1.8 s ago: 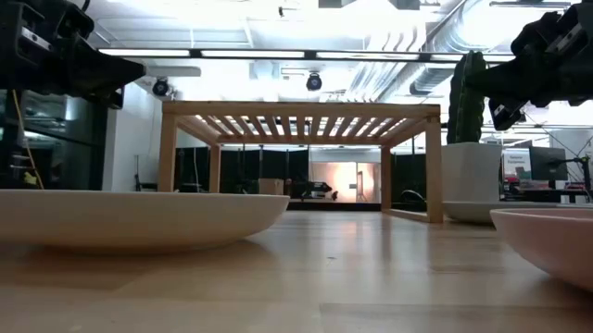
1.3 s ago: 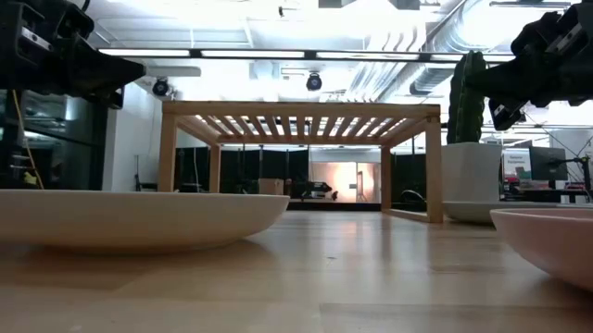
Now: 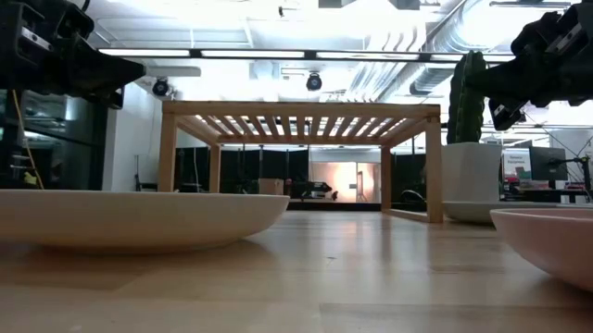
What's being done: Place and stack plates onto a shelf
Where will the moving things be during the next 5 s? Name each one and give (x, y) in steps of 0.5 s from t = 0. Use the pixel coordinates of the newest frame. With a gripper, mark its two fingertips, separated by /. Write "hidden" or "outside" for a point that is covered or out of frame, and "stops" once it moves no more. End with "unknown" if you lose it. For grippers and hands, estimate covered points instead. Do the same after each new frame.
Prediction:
robot's left gripper: (144, 71)/(144, 71) (144, 71)/(144, 71) (144, 71)/(144, 71) (144, 71)/(144, 71) (144, 71)/(144, 71) (144, 71)/(144, 71) outside (83, 14)/outside (0, 98)/outside (15, 171)/outside (8, 213)/outside

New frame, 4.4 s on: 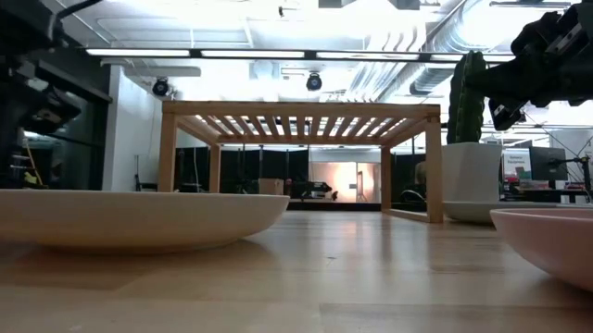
red plate: hidden hidden hidden hidden hidden hidden (246, 52) (244, 83) (243, 88) (241, 93) (240, 96)
robot's left gripper: outside (8, 207)/outside outside outside outside (215, 40)/(215, 40) (226, 78)/(226, 78) (209, 98)/(209, 98) (207, 107)/(208, 107) (206, 110)/(211, 105) (209, 55)/(215, 44)

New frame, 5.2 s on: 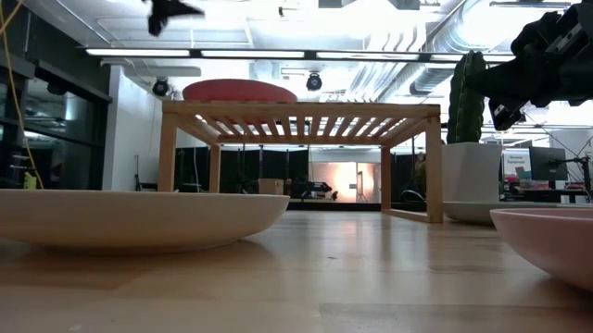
robot's left gripper: (201, 8)/outside outside outside outside outside outside outside outside stops
robot's right gripper: (466, 82)/(466, 82) (466, 82)/(466, 82) (465, 74)/(465, 74) outside outside outside outside outside outside outside outside

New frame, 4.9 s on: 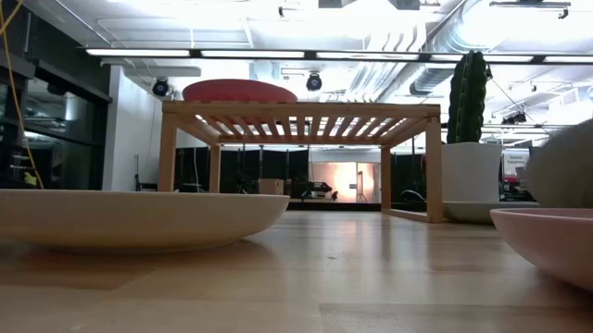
beige plate: (576, 168) (469, 97) (361, 25) (359, 74) (358, 95) (357, 99) stops
robot's right gripper: outside outside (374, 3)/(374, 3) (376, 85)/(376, 85) (370, 94)/(370, 94) (372, 95)/(369, 93) (428, 15)/(431, 26) (529, 56)/(548, 66) (568, 176)/outside (545, 205)/(591, 210) (537, 220)/(581, 228)

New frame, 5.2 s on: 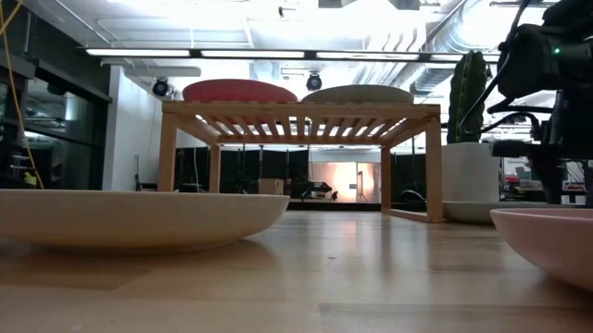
red plate: (240, 96) (232, 95) (224, 95) stops
beige plate: (358, 100) (352, 97) (346, 93) stops
grey-green plate: (517, 213) (536, 201) (554, 189) (508, 20) (372, 2) (346, 65) (348, 66) (350, 67) (343, 80) stops
pink plate: (560, 245) (563, 246) (567, 246) (580, 247) stops
slatted wooden shelf: (300, 157) (291, 156) (282, 155) stops
robot's right gripper: (558, 224)/(582, 227) outside outside outside (423, 17)/(423, 17) (395, 63)/(395, 63) (392, 66)/(392, 66) (379, 56)/(390, 65) (393, 20)/(407, 39) (441, 2)/(452, 35) (392, 115)/(394, 118)

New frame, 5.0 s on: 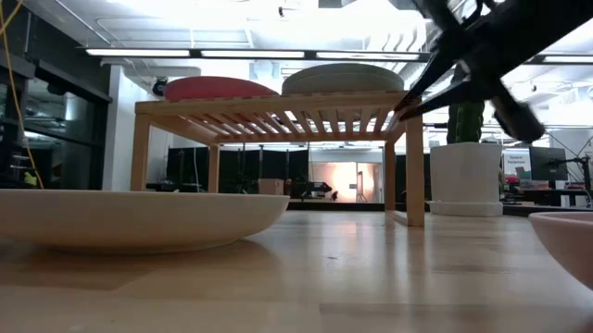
red plate: (222, 94) (230, 95) (234, 96) (238, 98) (241, 98) (241, 99) (242, 99) (241, 99) (239, 97) (239, 94) (238, 91)
beige plate: (343, 93) (348, 95) (351, 97) (353, 99) stops
grey-green plate: (343, 80) (348, 86) (351, 89) (353, 92) stops
slatted wooden shelf: (280, 154) (288, 156) (292, 157) (297, 158) stops
robot's left gripper: outside outside outside (131, 85)/(139, 79) (93, 140)/(96, 139) (128, 153)/(119, 154) (104, 166)/(94, 168) (111, 189)/(99, 192) (123, 189)/(113, 193) (122, 194)/(113, 198) (115, 196)/(114, 197)
robot's right gripper: (392, 115)/(394, 118) (413, 123)/(413, 123) (430, 74)/(430, 74) (443, 62)/(443, 62) (442, 73)/(442, 73) (442, 73)/(442, 73) (441, 73)/(441, 73) (439, 69)/(439, 69) stops

